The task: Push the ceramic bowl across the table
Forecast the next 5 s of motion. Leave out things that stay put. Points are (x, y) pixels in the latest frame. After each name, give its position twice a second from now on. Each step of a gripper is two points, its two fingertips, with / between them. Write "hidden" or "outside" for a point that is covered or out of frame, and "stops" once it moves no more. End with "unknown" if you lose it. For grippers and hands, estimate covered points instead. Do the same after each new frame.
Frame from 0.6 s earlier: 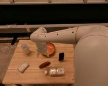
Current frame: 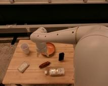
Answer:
robot's right gripper: (38, 56)/(48, 55) (38, 56)/(48, 55) (38, 56)/(48, 55) (38, 56)/(49, 55) (39, 55)/(49, 54) (39, 55)/(49, 54) (40, 55)/(49, 54) (40, 55)/(49, 54) (41, 55)/(49, 54) (41, 55)/(50, 54) (42, 55)/(50, 54)

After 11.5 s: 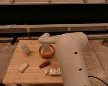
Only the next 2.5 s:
orange ceramic bowl: (47, 51) (46, 52) (44, 54) (42, 57) (39, 59) (39, 61)
dark red pepper: (45, 65) (45, 65) (45, 65) (45, 65) (45, 67) (46, 68)
robot's right gripper: (42, 54)/(51, 52) (41, 56)/(51, 53) (39, 58)/(48, 54) (37, 61)/(45, 55) (35, 65)/(41, 57) (35, 68)/(39, 58)

